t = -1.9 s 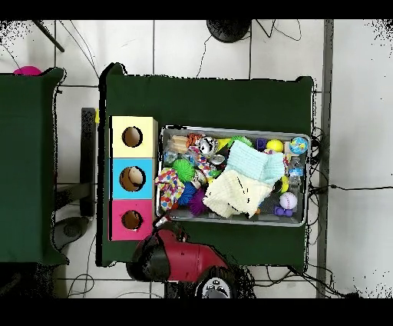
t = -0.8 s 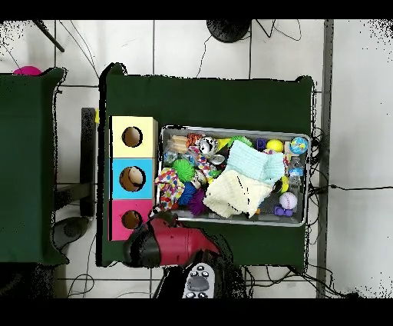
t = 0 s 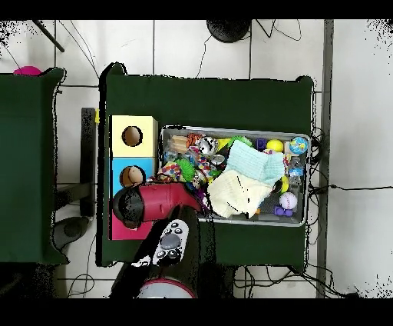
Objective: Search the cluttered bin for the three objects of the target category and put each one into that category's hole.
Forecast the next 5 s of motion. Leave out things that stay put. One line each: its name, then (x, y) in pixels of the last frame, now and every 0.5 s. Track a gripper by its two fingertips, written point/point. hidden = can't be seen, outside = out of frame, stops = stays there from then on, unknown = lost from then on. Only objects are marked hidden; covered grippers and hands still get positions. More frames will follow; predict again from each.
gripper: (164, 184)/(174, 191) (166, 184)/(176, 191) (167, 184)/(176, 190) (167, 183)/(177, 190) (168, 182)/(177, 189) (172, 184)/(174, 186) (174, 186)/(174, 186) (174, 186)/(174, 186) (174, 187)/(174, 187) (173, 187)/(173, 187) (168, 184)/(178, 189)

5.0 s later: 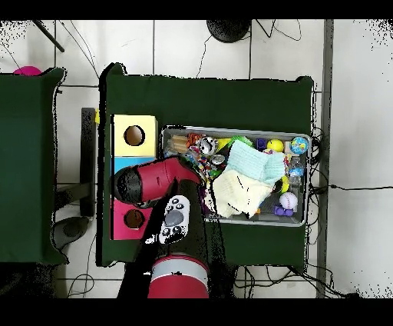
polka-dot cloth: hidden hidden hidden hidden hidden hidden (173, 169) (171, 173) (171, 174) (171, 174) (171, 179)
gripper: (168, 184)/(178, 189) (168, 183)/(178, 189) (168, 183)/(178, 189) (168, 182)/(178, 188) (168, 181)/(178, 187) (169, 180)/(179, 185) (184, 148)/(195, 153) (201, 132)/(212, 137) (207, 139)/(207, 139) (205, 157)/(205, 157) (196, 152)/(196, 152)

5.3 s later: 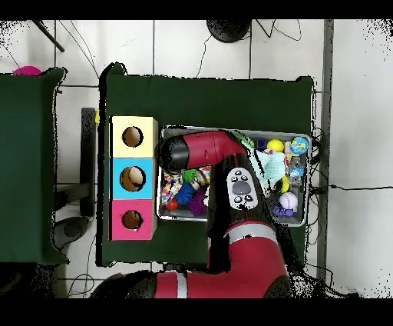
polka-dot cloth: (172, 185) (172, 186) (172, 187) (172, 188) (171, 190) (170, 191) (170, 192) (170, 193) (170, 194) (170, 194) hidden
gripper: (187, 153)/(187, 153) (180, 156)/(180, 156) (177, 158)/(177, 158) (176, 160)/(176, 160) (176, 162)/(176, 162) (175, 165)/(175, 165) (174, 169)/(174, 169) (173, 181)/(173, 181) (175, 192)/(175, 192) (176, 193)/(176, 193) (179, 196)/(179, 196)

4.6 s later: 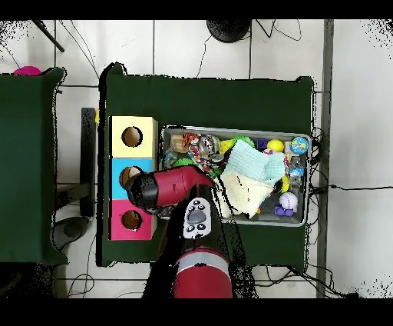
polka-dot cloth: (170, 194) hidden hidden hidden hidden hidden hidden hidden hidden (161, 167) (166, 167)
clear plastic bottle: (170, 158) (170, 158) (170, 158) (170, 158) (170, 158) (170, 158) (170, 157) (173, 143) (174, 140) stops
gripper: (176, 193)/(176, 193) (179, 197)/(179, 197) (178, 193)/(185, 196) (177, 191)/(185, 195) (181, 192)/(181, 192) (181, 192)/(181, 192) (180, 189)/(180, 189) (172, 177)/(172, 177) (166, 171)/(166, 171) (169, 167)/(169, 167) (180, 165)/(180, 165)

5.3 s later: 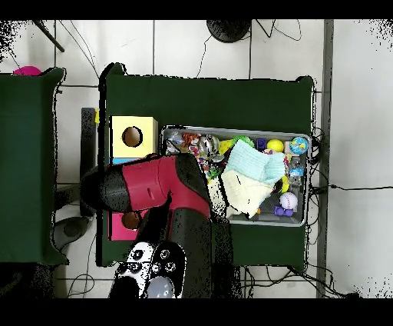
polka-dot cloth: (171, 166) (160, 163) (138, 173) (132, 166) (133, 146) (140, 143) (139, 148) (141, 153) (147, 158) (158, 158) (173, 159)
gripper: (181, 164)/(181, 164) (168, 172)/(168, 172) (146, 192)/(146, 192) (139, 188)/(139, 188) (142, 161)/(142, 161) (148, 153)/(148, 153) (150, 158)/(150, 158) (153, 164)/(153, 164) (155, 164)/(155, 164) (163, 157)/(163, 157) (181, 162)/(181, 162)

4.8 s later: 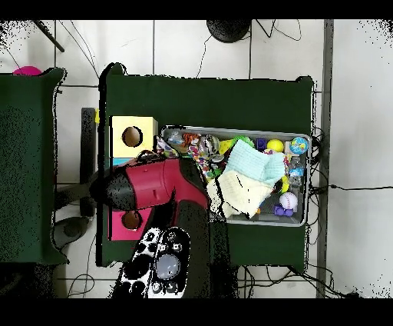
polka-dot cloth: (167, 157) (182, 161) (185, 163) (191, 166) (193, 168) (193, 169) (192, 167) (184, 161) (171, 155) (166, 155) (173, 153)
gripper: (175, 159)/(175, 159) (187, 164)/(187, 164) (190, 166)/(190, 166) (190, 174)/(190, 174) (183, 177)/(194, 181) (184, 177)/(194, 182) (184, 177)/(194, 181) (175, 165)/(186, 171) (160, 160)/(172, 167) (156, 162)/(167, 170) (167, 159)/(177, 167)

